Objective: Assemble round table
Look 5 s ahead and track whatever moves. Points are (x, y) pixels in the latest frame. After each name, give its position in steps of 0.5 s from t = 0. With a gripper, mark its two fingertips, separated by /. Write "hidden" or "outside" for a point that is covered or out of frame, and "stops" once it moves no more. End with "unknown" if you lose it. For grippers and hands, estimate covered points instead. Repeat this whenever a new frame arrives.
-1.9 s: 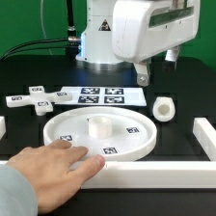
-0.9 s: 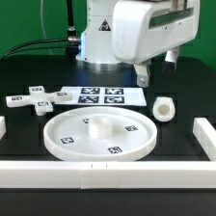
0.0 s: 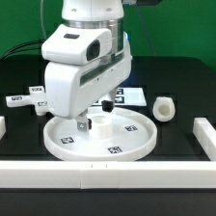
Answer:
white round tabletop: (101, 134) (101, 134) (101, 134) (101, 134) (101, 134) (120, 136) (139, 138) (143, 137) stops
gripper: (86, 128)/(105, 112) (89, 130)/(108, 114) (91, 134)/(109, 118) (93, 131)/(104, 121) (93, 132)/(104, 121) (117, 134)/(125, 123) (133, 136)/(139, 125) (138, 136)/(145, 125) (126, 128)/(142, 113) (129, 94)/(152, 86) (146, 92)/(168, 84)

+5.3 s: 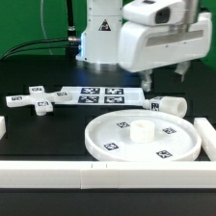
white cylindrical table leg: (167, 106) (167, 106) (167, 106) (167, 106) (168, 106) (170, 106) (170, 101) (170, 86) (167, 76) (163, 71) (164, 70)
gripper: (147, 91)/(170, 83) (158, 94)/(180, 88) (159, 91)/(183, 87) (158, 95)/(181, 90) (162, 109)/(185, 104) (166, 109)/(180, 106) (166, 106)/(181, 103) (165, 78)/(179, 73) (164, 81)/(179, 76) (158, 75)/(175, 71) (154, 68)/(173, 67)

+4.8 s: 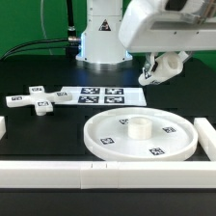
white round tabletop: (141, 135) (141, 135) (141, 135) (141, 135) (141, 135) (141, 135) (141, 135) (141, 135) (141, 135) (141, 135) (128, 134)
white cylindrical table leg: (162, 69) (166, 71) (160, 77) (146, 81) (139, 85) (136, 87) (134, 88) (151, 93) (148, 95) (147, 99) (133, 101)
gripper: (155, 73)/(173, 71) (158, 71)/(176, 69) (148, 74)/(168, 73) (121, 77)/(142, 78) (124, 81)/(147, 80) (117, 80)/(141, 80) (122, 83)/(145, 82) (139, 88)/(162, 86) (136, 90)/(159, 89) (135, 94)/(158, 92) (124, 96)/(147, 96)

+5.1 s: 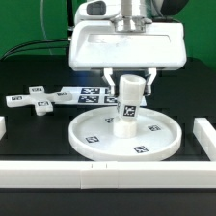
white round tabletop: (125, 134) (124, 133) (124, 133) (124, 133) (124, 133) (124, 133) (124, 133) (128, 134) (135, 134) (141, 134) (142, 134)
white cylindrical table leg: (130, 101) (126, 103) (124, 103) (123, 103) (123, 103) (123, 103) (124, 103) (127, 103) (132, 103) (140, 104) (141, 104)
gripper: (119, 96)/(142, 96) (110, 97)/(144, 97) (107, 78)/(145, 77) (107, 82)/(144, 80) (109, 92)/(146, 87) (106, 96)/(142, 90) (113, 95)/(136, 91) (114, 95)/(138, 92) (119, 93)/(141, 93) (132, 92)/(149, 94) (138, 91)/(146, 96)

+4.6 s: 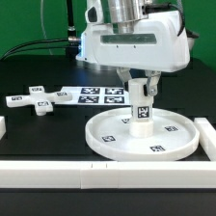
gripper: (132, 92)/(148, 94) (139, 91)/(144, 97) (144, 91)/(141, 98) (145, 89)/(154, 98) (134, 92)/(158, 97) (129, 96)/(164, 96) (128, 99)/(166, 93) (129, 101)/(163, 92) (137, 103)/(157, 93) (140, 104)/(148, 93) (144, 106)/(135, 97)

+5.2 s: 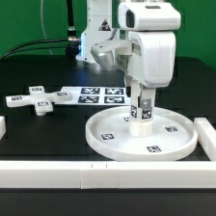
white round tabletop: (141, 133) (141, 133) (141, 133) (141, 134) (139, 134) (135, 133) (135, 133) (137, 133) (140, 133) (142, 133) (141, 133)
white cylindrical table leg: (142, 105) (142, 105) (142, 105) (142, 106) (140, 106) (136, 105) (136, 105) (136, 105) (139, 105) (140, 105) (141, 106)
gripper: (144, 107)/(131, 97) (147, 107)/(128, 97) (155, 105)/(138, 96) (149, 105)/(138, 99) (144, 105)/(140, 99) (131, 105)/(142, 99) (128, 105)/(145, 100) (125, 104)/(148, 101) (128, 103)/(151, 102) (131, 101)/(150, 103) (133, 100)/(146, 104)

